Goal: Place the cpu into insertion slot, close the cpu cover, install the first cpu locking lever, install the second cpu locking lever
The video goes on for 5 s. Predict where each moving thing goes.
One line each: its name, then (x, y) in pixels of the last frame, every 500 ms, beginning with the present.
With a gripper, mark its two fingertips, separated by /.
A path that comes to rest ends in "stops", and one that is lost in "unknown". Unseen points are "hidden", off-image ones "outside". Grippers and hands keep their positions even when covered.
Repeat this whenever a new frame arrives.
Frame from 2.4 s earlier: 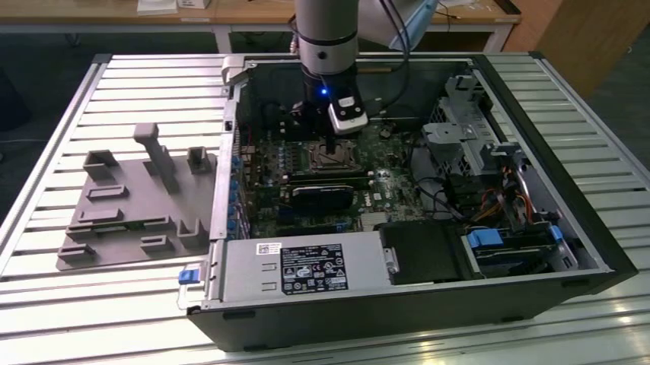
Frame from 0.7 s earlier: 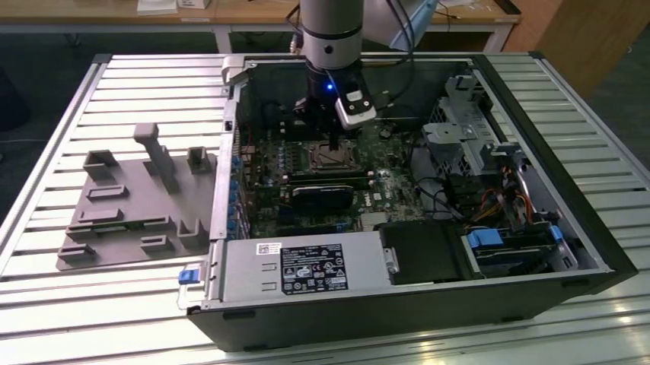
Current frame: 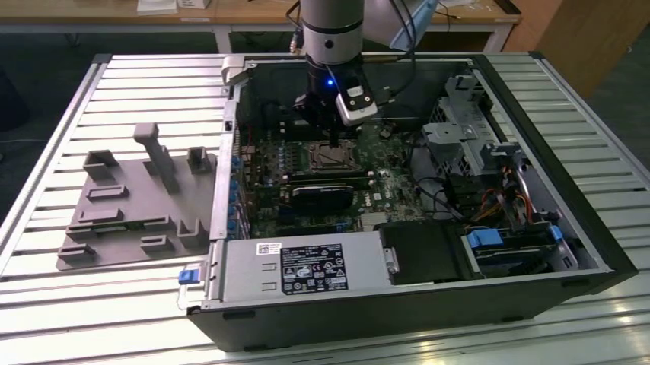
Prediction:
gripper: (335, 148)/(335, 148) (335, 147)/(335, 147) (335, 148)/(335, 148) (335, 150)/(335, 150) (336, 153)/(336, 153) (337, 156)/(337, 156) (337, 159)/(337, 159) (338, 162)/(338, 162) (337, 164)/(336, 164) (331, 165)/(331, 165) (326, 167)/(326, 167)

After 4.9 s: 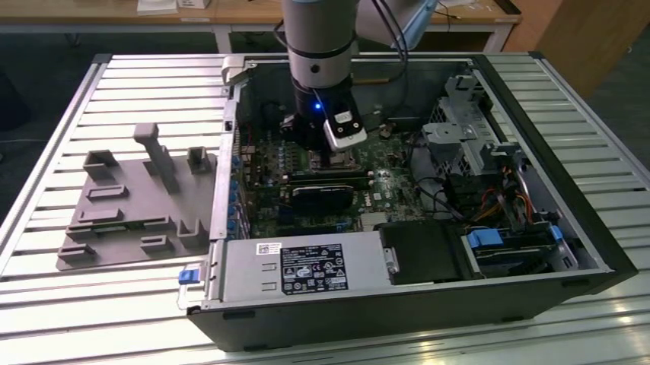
gripper: (327, 167)/(327, 167) (325, 169)/(325, 169) (325, 169)/(325, 169) (325, 168)/(325, 168) (325, 170)/(325, 170) (323, 171)/(323, 171) (320, 171)/(320, 171) (319, 171)/(319, 171) stops

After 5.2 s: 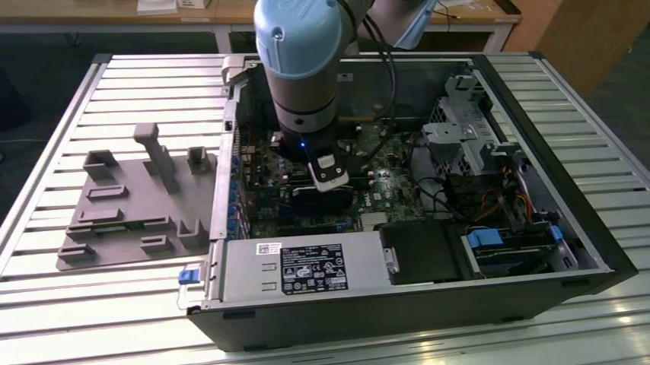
gripper: (314, 173)/(314, 173) (312, 173)/(312, 173) (310, 173)/(310, 173) (309, 174)/(309, 174) (309, 172)/(309, 172) (310, 167)/(309, 167) (311, 168)/(311, 168) (315, 169)/(315, 169) (322, 168)/(322, 168) (330, 168)/(330, 168) (334, 169)/(334, 169)

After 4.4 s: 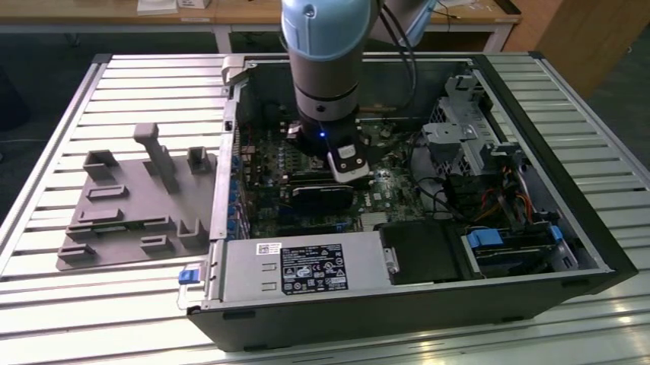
gripper: (329, 168)/(328, 168) (334, 169)/(334, 169) (334, 167)/(334, 167) (333, 163)/(333, 163) (332, 161)/(332, 161) (332, 160)/(332, 160) (332, 159)/(331, 159) (333, 157)/(333, 157) (334, 155)/(334, 155) stops

